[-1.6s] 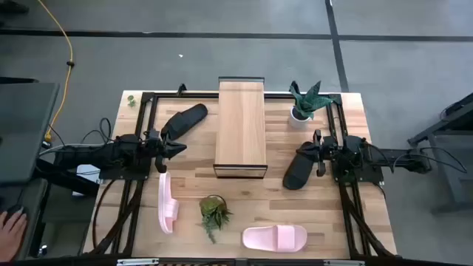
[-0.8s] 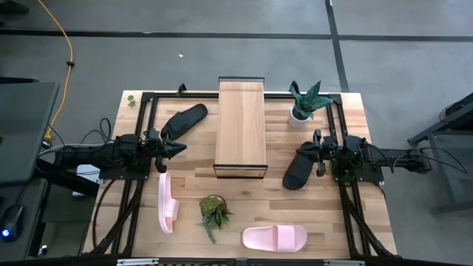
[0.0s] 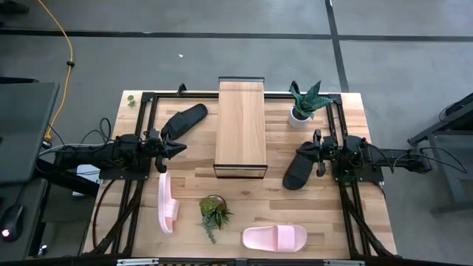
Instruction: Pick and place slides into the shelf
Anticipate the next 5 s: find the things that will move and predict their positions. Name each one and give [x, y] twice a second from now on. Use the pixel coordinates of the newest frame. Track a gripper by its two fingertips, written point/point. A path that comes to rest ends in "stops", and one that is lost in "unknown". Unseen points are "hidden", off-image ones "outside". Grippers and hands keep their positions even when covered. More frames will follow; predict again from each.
robot's right gripper: [295, 151]/[295, 151] [295, 151]/[295, 151] [295, 150]/[295, 150] [296, 146]/[296, 146] [305, 143]/[305, 143] [292, 170]/[292, 170] [285, 202]/[286, 202] [285, 215]/[287, 216] [291, 237]/[294, 238] [296, 233]/[300, 233] [292, 238]/[296, 237]

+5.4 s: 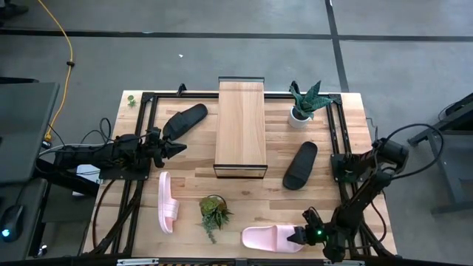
pink slide sandal: [273, 238] [273, 237] [271, 236] [269, 239] [266, 232] [263, 225] [263, 206] [265, 179] [260, 160] [254, 143] [256, 125]
robot's right gripper: [287, 239]/[290, 239] [285, 236]/[288, 236] [285, 235]/[285, 235] [281, 240]/[281, 240] [278, 245]/[278, 245] [277, 235]/[277, 235] [287, 204]/[287, 204] [283, 177]/[283, 177] [273, 158]/[273, 158] [267, 139]/[267, 139] [266, 126]/[266, 126]

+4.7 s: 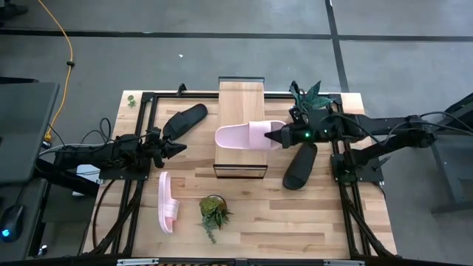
pink slide sandal: [251, 136] [259, 118] [267, 114] [268, 120] [261, 130] [254, 141] [247, 148] [244, 151] stops
robot's right gripper: [266, 134]/[266, 134] [271, 118]/[271, 118] [289, 114]/[289, 114] [285, 122]/[285, 122] [278, 131]/[278, 131] [268, 138]/[268, 138] [261, 144]/[261, 144] [258, 148]/[258, 148] stops

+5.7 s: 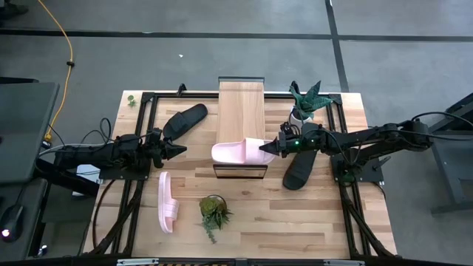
robot's left gripper: [187, 149]/[187, 149] [187, 149]/[187, 149] [187, 149]/[187, 149] [187, 149]/[187, 149] [187, 149]/[187, 149] [187, 150]/[187, 150] [187, 150]/[187, 150] [188, 147]/[188, 147] [187, 164]/[187, 164] [181, 183]/[181, 183] [179, 190]/[179, 190]
robot's right gripper: [259, 148]/[259, 148] [258, 146]/[259, 147] [257, 147]/[258, 148] [257, 147]/[258, 148] [258, 148]/[260, 149] [262, 144]/[264, 146] [268, 138]/[269, 139] [269, 136]/[271, 137] [269, 137]/[271, 138] [269, 139]/[271, 139] [269, 142]/[270, 142]

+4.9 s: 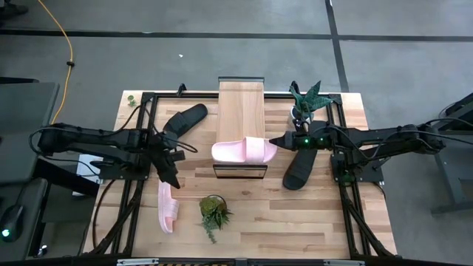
robot's left gripper: [179, 189]/[179, 189] [177, 186]/[177, 186] [179, 189]/[179, 189] [174, 193]/[174, 198] [171, 195]/[170, 201] [168, 195]/[167, 201] [170, 197]/[170, 203] [168, 202]/[168, 207] [168, 203]/[168, 208] [168, 205]/[168, 206] [165, 206]/[165, 206]
robot's right gripper: [269, 141]/[270, 141] [269, 144]/[271, 144] [270, 147]/[271, 147] stops

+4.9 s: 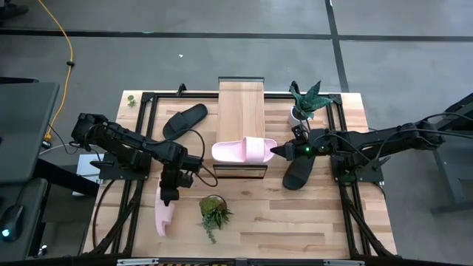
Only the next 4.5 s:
pink slide sandal: [164, 205] [170, 200] [175, 194] [184, 168] [194, 141] [211, 118] [226, 112] [233, 113] [234, 114] [241, 118]
robot's left gripper: [166, 206]/[166, 206] [166, 204]/[166, 205] [175, 192]/[175, 192] [184, 169]/[184, 169] [191, 142]/[191, 142] [211, 117]/[211, 117] [232, 112]/[232, 113] [239, 108]/[239, 108] [247, 114]/[247, 114] [252, 117]/[252, 117]
robot's right gripper: [270, 150]/[272, 149] [270, 150]/[272, 149] [270, 150]/[272, 149] [270, 149]/[271, 149] [271, 146]/[272, 146] [275, 139]/[276, 139] [276, 137]/[276, 137] [286, 133]/[286, 131] [309, 139]/[308, 137] [312, 138]/[311, 136]

